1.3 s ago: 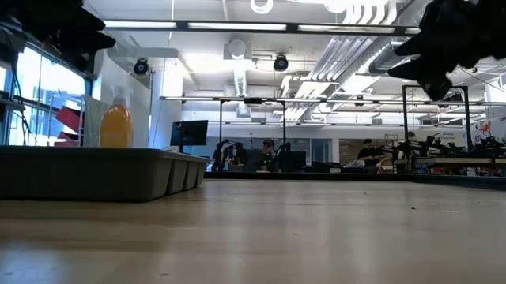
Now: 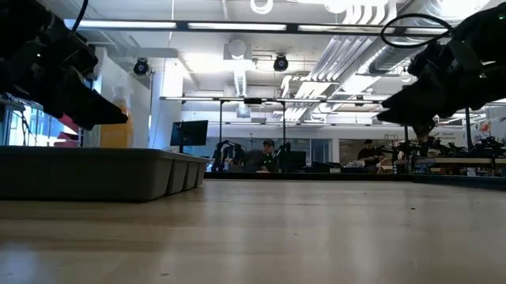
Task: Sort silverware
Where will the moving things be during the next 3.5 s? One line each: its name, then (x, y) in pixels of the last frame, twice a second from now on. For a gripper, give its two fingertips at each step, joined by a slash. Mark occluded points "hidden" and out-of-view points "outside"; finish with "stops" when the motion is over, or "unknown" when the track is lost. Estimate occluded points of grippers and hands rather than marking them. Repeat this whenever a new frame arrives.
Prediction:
robot's left gripper: (126, 119)/(120, 113) (135, 79)/(132, 70) (137, 74)/(136, 65) (137, 78)/(137, 70) stops
robot's right gripper: (381, 105)/(377, 117) (391, 98)/(386, 110) (399, 53)/(391, 69) (421, 47)/(406, 65) stops

